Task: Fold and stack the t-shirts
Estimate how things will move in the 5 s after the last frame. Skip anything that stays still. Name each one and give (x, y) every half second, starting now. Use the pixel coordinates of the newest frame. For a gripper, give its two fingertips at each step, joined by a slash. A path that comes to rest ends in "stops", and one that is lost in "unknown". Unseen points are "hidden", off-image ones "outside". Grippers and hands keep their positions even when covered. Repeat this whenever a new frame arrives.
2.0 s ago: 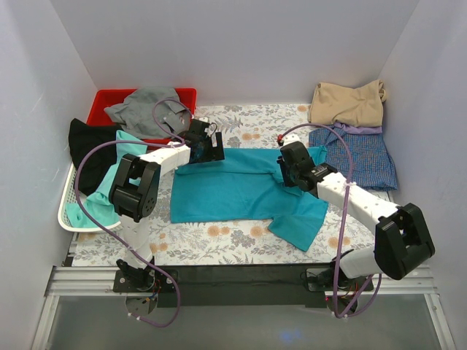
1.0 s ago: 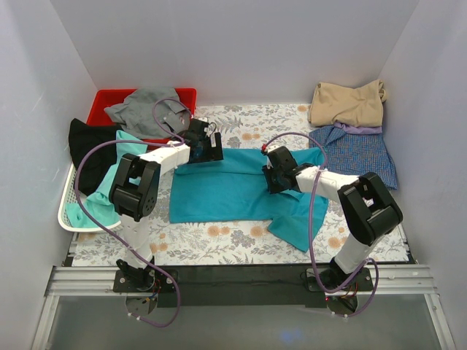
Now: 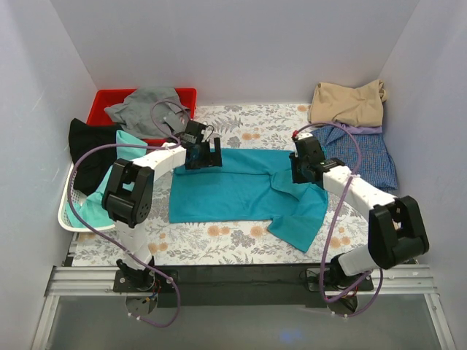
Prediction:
robot's left gripper: (200, 167)/(221, 165) (177, 204)/(199, 193) (166, 228)/(188, 214) (167, 223)/(185, 211) (167, 222)/(188, 209) (168, 222)/(186, 212) (182, 213)/(183, 212) (180, 217)/(181, 216) (177, 221)/(179, 219) (177, 213)/(178, 213) (168, 205)/(169, 204)
robot's right gripper: (294, 177)/(299, 177) (298, 225)/(303, 226) (301, 243)/(308, 245) (306, 243)/(315, 247) (302, 245)/(316, 251) (298, 245)/(310, 250) (302, 246)/(302, 246) (300, 236)/(300, 236) (303, 235)/(303, 235) (304, 228)/(304, 228) (312, 213)/(312, 213)

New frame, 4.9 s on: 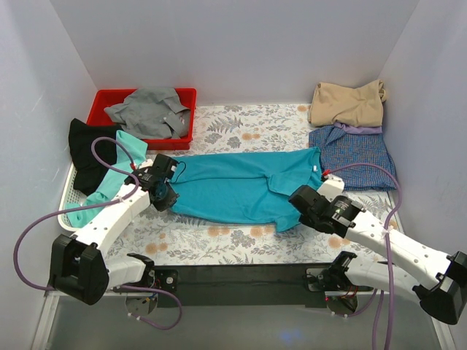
teal t-shirt: (247, 188) (246, 183) (246, 180) (247, 179) (247, 179) (247, 179) (247, 179) (245, 176) (245, 176) (247, 179) (248, 180)
robot's left gripper: (169, 205)/(170, 204) (168, 204)/(169, 203) (167, 191)/(168, 190) (163, 188)/(176, 181) (166, 180)/(184, 170) (177, 179)/(196, 168) (178, 182)/(197, 171) (178, 185)/(197, 174) (175, 185)/(195, 174) (167, 187)/(188, 178) (183, 165)/(202, 155)
robot's right gripper: (308, 216)/(308, 216) (319, 204)/(319, 204) (319, 189)/(319, 189) (308, 178)/(319, 180) (289, 170)/(302, 171) (278, 187)/(289, 188) (274, 197)/(285, 198) (271, 186)/(282, 186) (271, 175)/(282, 175) (296, 193)/(308, 194) (288, 170)/(301, 170)

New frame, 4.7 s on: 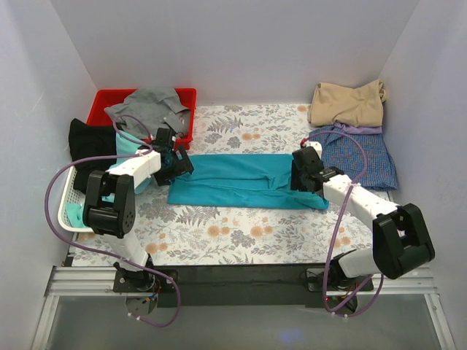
teal t-shirt: (248, 181) (248, 180) (245, 179) (233, 181) (233, 183) (233, 183) (233, 183) (241, 184) stops
robot's left gripper: (170, 183)/(190, 173) (191, 168)/(210, 159) (200, 190)/(220, 182) (212, 228)/(233, 223) (230, 238)/(251, 238) (211, 200)/(236, 199) (209, 211)/(233, 210) (226, 227)/(247, 227) (213, 214)/(237, 214) (195, 203)/(222, 198) (192, 196)/(218, 189)
robot's right gripper: (297, 185)/(310, 185) (287, 176)/(300, 176) (272, 171)/(282, 170) (242, 142)/(252, 140) (235, 143)/(244, 139) (246, 117)/(258, 111) (253, 142)/(265, 138) (250, 137)/(261, 133) (257, 133)/(268, 128) (271, 165)/(283, 161) (254, 142)/(266, 138)

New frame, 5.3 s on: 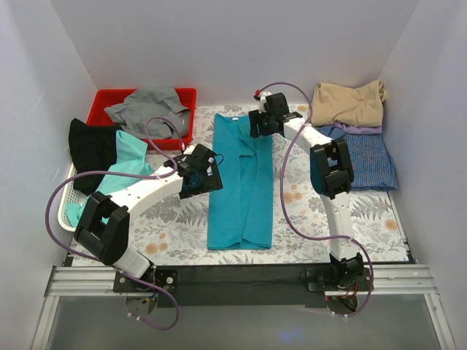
robot's left gripper: (191, 195)/(217, 188) (191, 194)/(217, 187) (192, 194)/(217, 187) (191, 217)/(216, 210) (198, 241)/(221, 233) (198, 251)/(221, 241) (203, 252)/(224, 242) (206, 252)/(220, 246) (209, 254)/(212, 252) stops
robot's right gripper: (251, 134)/(263, 131) (246, 146)/(257, 142) (247, 145)/(259, 139) (264, 172)/(279, 167) (265, 234)/(282, 231) (261, 248)/(279, 247) (263, 246)/(269, 247) (268, 248)/(273, 248) (263, 248)/(269, 248) (269, 251)/(269, 251) (274, 246)/(274, 246)

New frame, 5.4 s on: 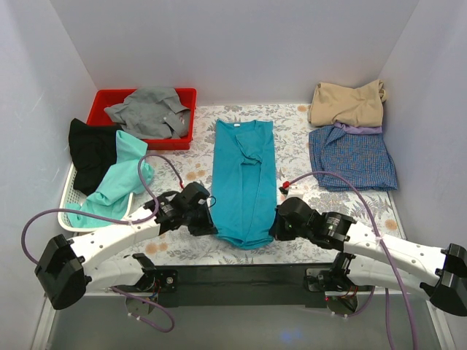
teal t-shirt: (244, 184) (245, 171) (245, 166) (245, 166) (245, 166) (245, 166) (245, 166) (245, 166) (245, 166) (245, 166) (247, 170)
robot's left gripper: (215, 232)/(217, 231) (218, 201)/(220, 201) (215, 177)/(217, 177) (205, 166)/(220, 163) (217, 177)/(232, 174) (221, 183)/(236, 180) (220, 170)/(235, 168) (199, 179)/(221, 174) (202, 208)/(222, 201) (215, 205)/(231, 198) (221, 208)/(223, 208)
robot's right gripper: (270, 232)/(270, 232) (275, 195)/(275, 195) (269, 178)/(269, 178) (271, 164)/(281, 162) (259, 174)/(268, 172) (255, 178)/(264, 176) (259, 171)/(269, 169) (273, 171)/(288, 168) (273, 206)/(287, 205) (265, 199)/(277, 200) (269, 203)/(269, 203)

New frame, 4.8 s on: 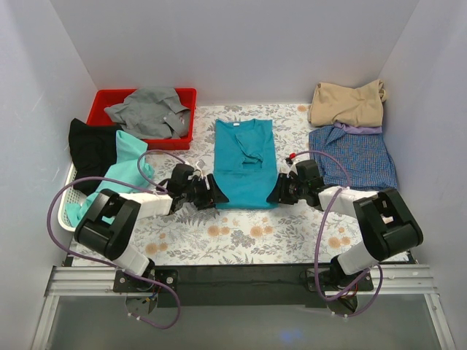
teal t-shirt: (245, 166) (249, 174) (249, 193) (249, 193) (248, 183) (248, 177) (246, 172) (245, 171) (245, 171) (243, 168) (238, 167)
robot's left gripper: (219, 205)/(229, 200) (219, 212)/(220, 211) (222, 230)/(223, 230) (223, 209)/(224, 208) (221, 182)/(223, 181) (221, 164)/(222, 163) (200, 145)/(214, 137) (223, 143)/(234, 136) (230, 157)/(239, 149) (223, 155)/(234, 149) (214, 155)/(226, 150)
robot's right gripper: (267, 199)/(271, 200) (271, 211)/(271, 211) (277, 222)/(277, 222) (278, 209)/(278, 209) (270, 179)/(270, 179) (265, 156)/(265, 156) (269, 139)/(281, 139) (259, 142)/(269, 142) (257, 152)/(267, 153) (269, 151)/(281, 150) (271, 144)/(284, 142)

